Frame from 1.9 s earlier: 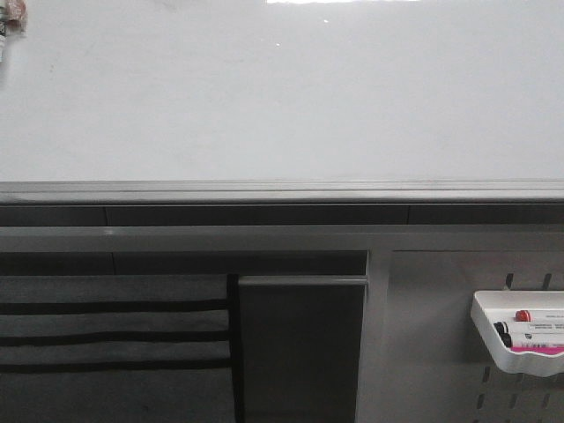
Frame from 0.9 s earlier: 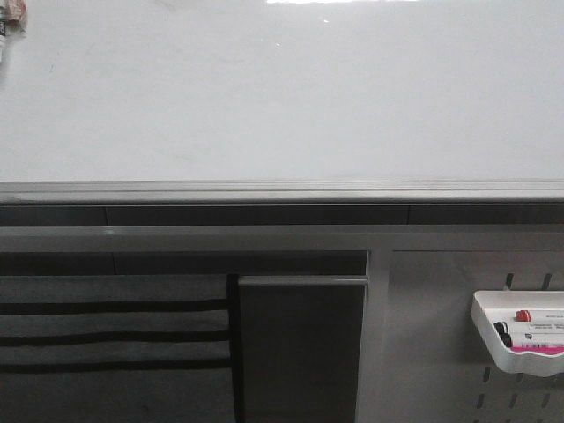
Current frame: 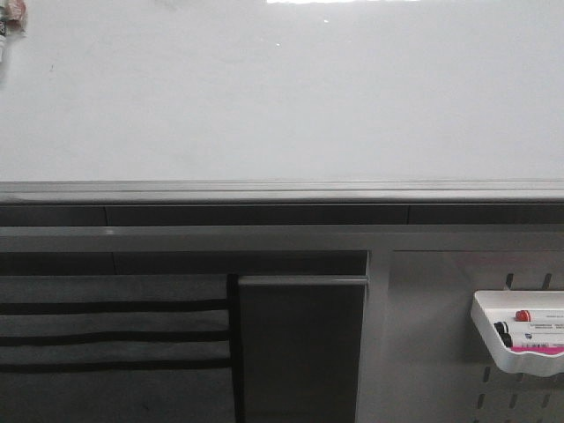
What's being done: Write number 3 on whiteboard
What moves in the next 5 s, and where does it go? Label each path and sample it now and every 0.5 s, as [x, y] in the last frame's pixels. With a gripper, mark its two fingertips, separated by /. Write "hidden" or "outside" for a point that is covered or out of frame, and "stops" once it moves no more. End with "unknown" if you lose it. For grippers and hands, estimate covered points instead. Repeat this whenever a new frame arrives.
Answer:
black marker with taped red magnet: [4, 16] [4, 16] [4, 16] [4, 16] [4, 16] [4, 16] [4, 16] [52, 15] [99, 14] [146, 12] [148, 14]
left gripper: outside outside outside outside outside outside [25, 46]/[4, 32] [57, 58]/[35, 39] [89, 69]/[67, 47] [122, 81]/[99, 55] [122, 84]/[99, 57]
right gripper: outside outside outside outside outside [412, 43]/[469, 60] [409, 36]/[467, 54] [415, 28]/[460, 45] [421, 20]/[453, 36] [426, 12]/[446, 26] outside

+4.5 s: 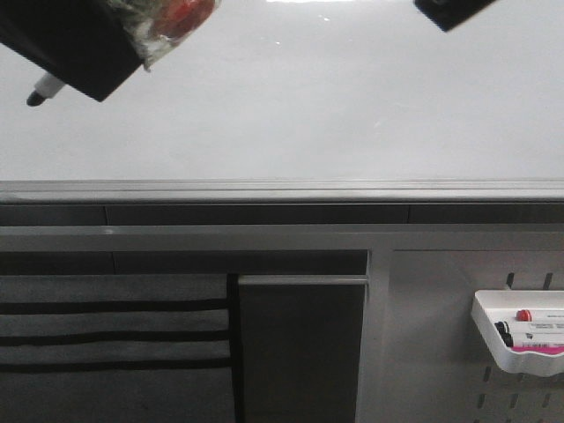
black marker with taped red magnet: [146, 12] [148, 14] [149, 15] [151, 16] [174, 15] [207, 14] [384, 1] [349, 4] [318, 20] [314, 48] [320, 84]
left gripper: [122, 81]/[99, 55] [122, 84]/[99, 57] [122, 87]/[100, 58] [122, 89]/[100, 60] [110, 68]/[110, 40] [92, 34]/[123, 7] outside outside outside outside outside
right gripper: [426, 12]/[446, 26] outside outside outside outside outside outside outside [318, 14]/[337, 21] [318, 33]/[337, 40] [324, 69]/[345, 75]

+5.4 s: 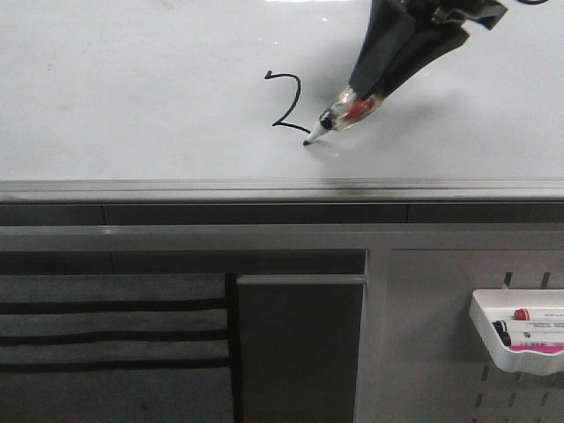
black marker with taped red magnet: [353, 102] [270, 34] [286, 27] [302, 19] [299, 16] [264, 23] [147, 38] [78, 51] [79, 63] [81, 75] [81, 79]
left gripper: outside outside outside [257, 109]/[234, 74] [256, 97]/[234, 65] [219, 94]/[199, 63] [132, 84]/[109, 66] [79, 78]/[55, 67] outside outside outside
right gripper: [356, 89]/[377, 95] [282, 16]/[305, 28] [315, 9]/[336, 20] [347, 2]/[368, 11] [345, 0]/[366, 10] outside outside outside outside outside outside

